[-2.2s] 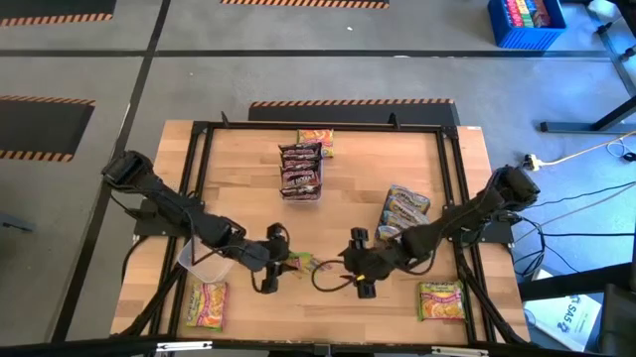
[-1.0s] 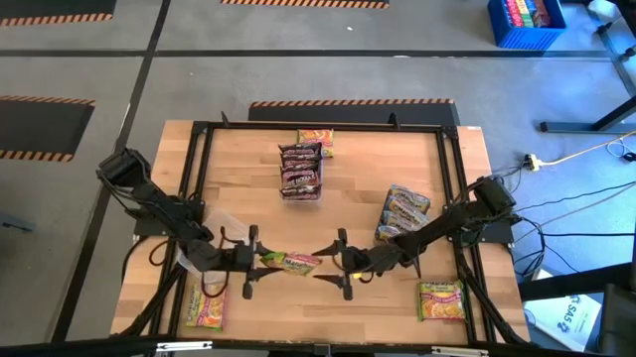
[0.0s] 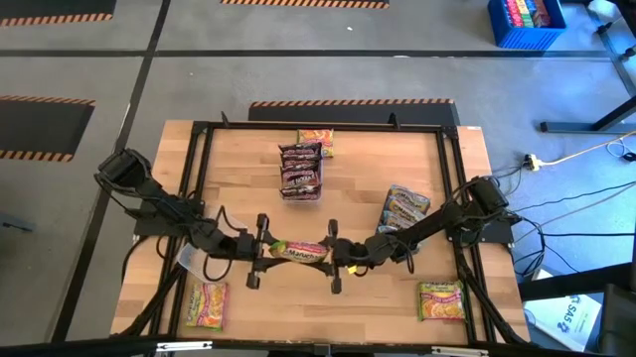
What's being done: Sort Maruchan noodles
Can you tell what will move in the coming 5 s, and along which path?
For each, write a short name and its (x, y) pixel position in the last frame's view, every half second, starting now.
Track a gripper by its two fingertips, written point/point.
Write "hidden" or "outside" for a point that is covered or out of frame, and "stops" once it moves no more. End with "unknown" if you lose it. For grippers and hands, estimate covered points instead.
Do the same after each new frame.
green and pink Maruchan noodle packet: (299, 252) (299, 252) (298, 253) (298, 253) (296, 252) (254, 250) (226, 238) (223, 230) (227, 225) (227, 219) (227, 215)
clear plastic container: (213, 247) (213, 247) (213, 247) (213, 247) (213, 247) (213, 247) (213, 247) (214, 245) (221, 234) (220, 225) (220, 224)
robot's left gripper: (293, 248)/(292, 258) (275, 239)/(272, 257) (289, 242)/(287, 260) (295, 248)/(293, 268) (288, 251)/(287, 260) (245, 238)/(244, 247) (218, 228)/(217, 236) (215, 219)/(215, 228) (232, 217)/(233, 224) (213, 212)/(217, 219) (226, 209)/(225, 217)
robot's right gripper: (300, 263)/(300, 252) (302, 268)/(302, 260) (299, 263)/(299, 256) (299, 263)/(299, 256) (298, 264)/(298, 254) (309, 280)/(306, 259) stops

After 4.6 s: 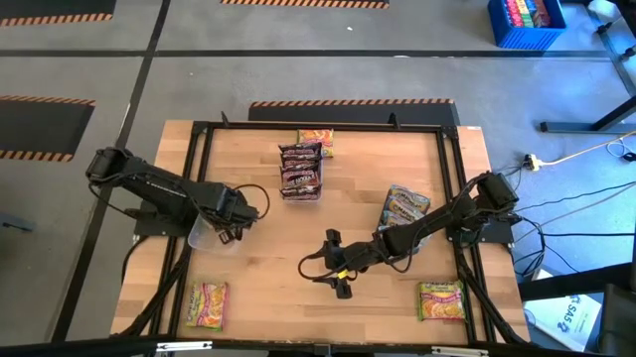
green and pink Maruchan noodle packet: (227, 217) (228, 214) (231, 210) (231, 208) (232, 203) (234, 195) stops
green and pink Maruchan noodle packet: (207, 305) (207, 305) (207, 305) (207, 305) (207, 305) (207, 305) (207, 305) (207, 305) (207, 305) (215, 304) (249, 293)
clear plastic container: (220, 223) (221, 224) (223, 221) (224, 217) (225, 213) (228, 207) stops
robot's left gripper: (216, 213)/(220, 219) (227, 207)/(226, 215) (231, 202)/(231, 209) (231, 195)/(231, 206) (232, 188)/(233, 199) (233, 181)/(234, 192) (238, 192)/(239, 203) (225, 255)/(229, 266) (203, 293)/(211, 301) (200, 302)/(206, 311) (243, 280)/(244, 292)

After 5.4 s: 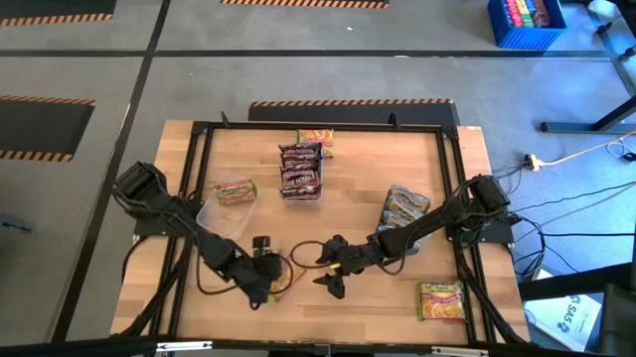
green and pink Maruchan noodle packet: (278, 275) (280, 276) (280, 273) (284, 268) (288, 269) stops
robot's left gripper: (278, 265)/(277, 278) (266, 281)/(266, 294) (264, 280)/(264, 292) (275, 274)/(276, 286) (276, 273)/(277, 285) (276, 273)/(277, 285) (277, 273)/(278, 285) (278, 272)/(278, 284) (279, 271)/(280, 283) (281, 268)/(282, 283) (276, 273)/(275, 290)
robot's right gripper: (313, 280)/(316, 263) (300, 270)/(305, 257) (295, 266)/(301, 254) (294, 269)/(299, 257) (297, 270)/(303, 257) (307, 265)/(313, 252) (302, 275)/(306, 262) (290, 283)/(292, 269) (293, 276)/(295, 266) (301, 274)/(302, 268) (299, 274)/(300, 267)

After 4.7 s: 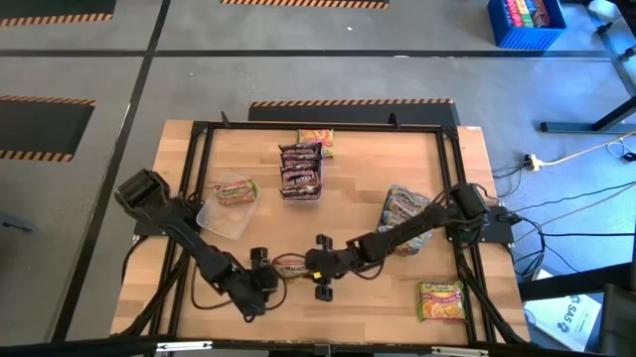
green and pink Maruchan noodle packet: (291, 267) (293, 266) (294, 268) (294, 269) (294, 271) (290, 269) (272, 258) (243, 229) (224, 205) (227, 203) (229, 201)
robot's left gripper: (278, 274)/(278, 289) (277, 271)/(276, 288) (279, 276)/(276, 292) (284, 259)/(282, 277) (293, 268)/(292, 286) (296, 270)/(295, 283) (283, 265)/(283, 273) (250, 223)/(251, 232) (226, 196)/(229, 204) (227, 199)/(229, 207) (233, 206)/(235, 213)

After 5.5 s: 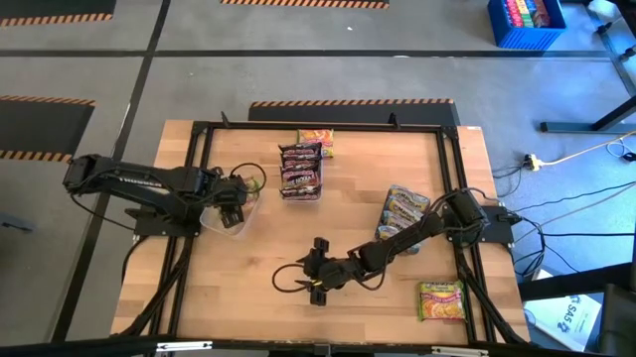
robot's left gripper: (232, 194)/(237, 206) (231, 195)/(236, 207) (242, 184)/(247, 197) (287, 195)/(290, 210) (296, 244)/(295, 261) (293, 262)/(294, 279) (300, 248)/(302, 264) (302, 221)/(305, 236) (304, 193)/(309, 207) (308, 205)/(311, 220) (307, 215)/(310, 230)
robot's right gripper: (295, 280)/(297, 263) (295, 281)/(297, 264) (295, 281)/(297, 264) (300, 278)/(302, 260) (339, 269)/(341, 251) (362, 244)/(367, 227) (364, 190)/(375, 180) (339, 155)/(347, 148) (323, 132)/(324, 131) (334, 144)/(334, 144) (350, 153)/(350, 152)

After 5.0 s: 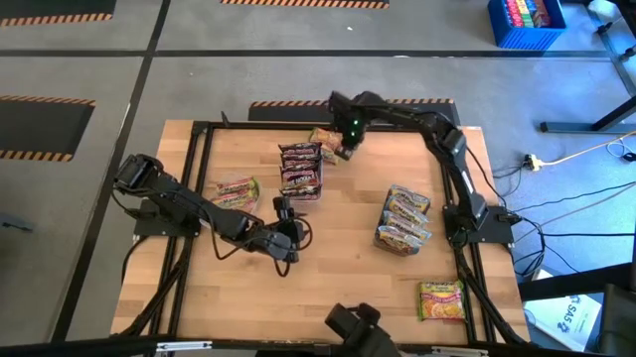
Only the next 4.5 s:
green and pink Maruchan noodle packet: (327, 145) (332, 155) (338, 165) (341, 184) (342, 209) (330, 242) (321, 261) (317, 261) (313, 262) (309, 263)
robot's left gripper: (307, 215)/(310, 230) (308, 211)/(310, 225) (307, 214)/(310, 229) (302, 220)/(304, 235) (299, 217)/(302, 231) (298, 252)/(298, 268) (293, 264)/(295, 278) (297, 248)/(301, 262) (285, 233)/(290, 246) (281, 239)/(287, 252)
robot's right gripper: (350, 153)/(350, 152) (321, 132)/(321, 132) (343, 155)/(344, 155) (345, 179)/(346, 178) (347, 205)/(347, 204) (334, 237)/(334, 236) (329, 259)/(329, 258) (343, 245)/(343, 244) (327, 271)/(327, 270) (328, 268)/(328, 267)

